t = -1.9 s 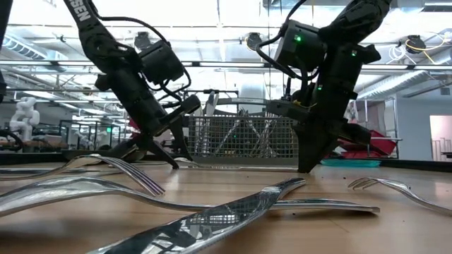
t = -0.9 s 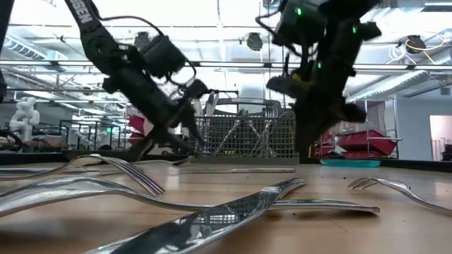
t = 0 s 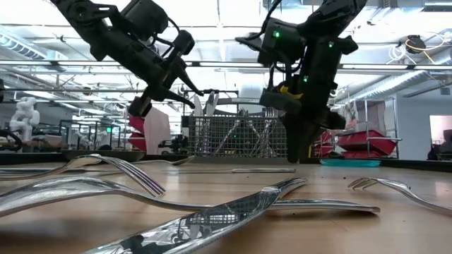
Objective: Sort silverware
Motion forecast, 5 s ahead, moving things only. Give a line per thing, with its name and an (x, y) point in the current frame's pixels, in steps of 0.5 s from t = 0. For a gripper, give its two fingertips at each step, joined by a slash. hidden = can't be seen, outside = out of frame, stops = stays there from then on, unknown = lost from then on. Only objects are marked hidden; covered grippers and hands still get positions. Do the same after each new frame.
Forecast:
silver table knife: (232, 171) (222, 167) (214, 165) (214, 164) (214, 152) (211, 110) (220, 53) (227, 27) (224, 34) (228, 21) (233, 19)
robot's left gripper: (196, 106)/(203, 96) (176, 120)/(184, 110) (152, 144)/(164, 134) (162, 175)/(182, 155) (187, 158)/(188, 157) (204, 119)/(204, 119) (218, 42)/(218, 42) (224, 22)/(224, 21) (221, 29)/(221, 28) (223, 11)/(223, 11) (225, 1)/(225, 0)
robot's right gripper: (291, 161)/(291, 161) (295, 182)/(295, 182) (289, 181)/(289, 181) (287, 181)/(287, 181) (286, 181)/(286, 181) (279, 127)/(279, 127) (267, 52)/(267, 52) (235, 34)/(233, 21) (239, 11)/outside (238, 21)/(237, 8) (237, 27)/(236, 21)

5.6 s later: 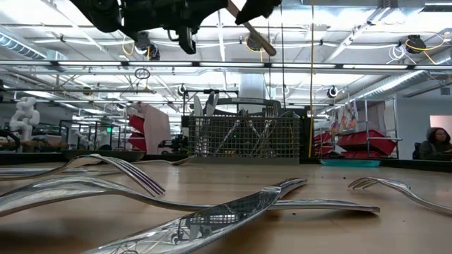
silver table knife: (239, 16) (234, 21) (224, 29) (210, 41) (209, 67) (208, 93) (208, 115) (208, 120) stops
robot's left gripper: (225, 3)/outside outside (207, 13)/(205, 3) outside outside outside outside (173, 8)/outside (161, 125)/(162, 122) (166, 161)/(166, 162) (170, 160)/(170, 160)
robot's right gripper: (240, 18)/(240, 18) (231, 15)/(231, 15) (227, 10)/(227, 10) (208, 35)/(208, 35) (204, 74)/(204, 74) (209, 94)/(209, 94) (203, 96)/(210, 97) (231, 25)/(241, 28) outside outside outside

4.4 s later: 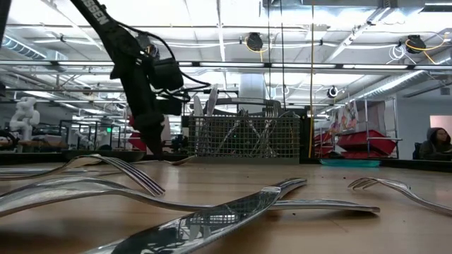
silver spoon: (165, 162) (168, 160) (214, 53) (222, 65) (232, 91) (231, 120) (230, 127) (228, 130) stops
robot's left gripper: (162, 158)/(162, 158) (166, 170)/(166, 170) (226, 35)/(226, 35) (223, 60)/(224, 60) (238, 81)/(239, 81) (241, 102)/(245, 102) (234, 69)/(244, 69) (151, 38)/(158, 33) (91, 113)/(109, 112) (83, 145)/(102, 145) (75, 164)/(95, 166)

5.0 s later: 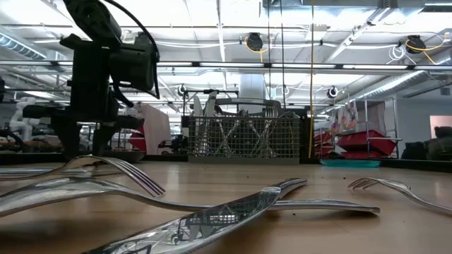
silver spoon: (79, 165) (81, 165) (113, 156) (155, 130) (198, 103) (225, 97) (231, 120) (233, 131) stops
robot's left gripper: (75, 164)/(95, 166) (78, 174)/(89, 175) (112, 159)/(114, 159) (211, 55)/(212, 55) (218, 61)/(219, 61) (228, 89)/(228, 89) (233, 100)/(240, 100) (240, 49)/(248, 46) outside outside outside
robot's right gripper: outside outside outside outside outside outside outside outside outside outside/(254, 11) (317, 58)/(271, 65)

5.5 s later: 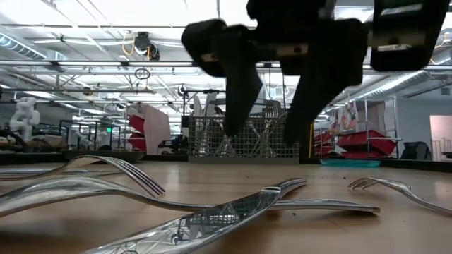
silver table knife: (210, 219) (197, 219) (183, 210) (186, 161) (202, 89) (219, 17) (217, 23) (211, 49) (206, 70) (208, 68) (211, 67)
robot's right gripper: (285, 131)/(235, 126) (294, 204)/(251, 194) (285, 232)/(281, 230) (265, 167)/(263, 167) (234, 60)/(233, 60) outside (216, 13)/(216, 14) (204, 46)/(205, 46) (205, 72)/(205, 73) (205, 75)/(205, 76) (207, 59)/(207, 60)

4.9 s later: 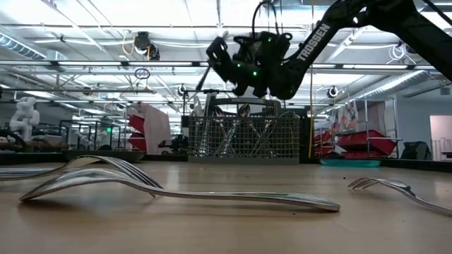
silver table knife: (210, 67) (217, 68) (213, 68) (206, 74) (204, 84) (203, 105) (202, 112) (202, 114) (200, 119) (199, 123) (198, 123)
robot's right gripper: (210, 60)/(211, 60) (213, 61)/(213, 61) (207, 67)/(208, 67) (212, 69)/(213, 70) (206, 78)/(206, 78) (207, 91)/(208, 91) (203, 102)/(203, 102) (202, 108)/(204, 109) (200, 108)/(204, 109) (196, 103)/(205, 105) (199, 27)/(211, 30)

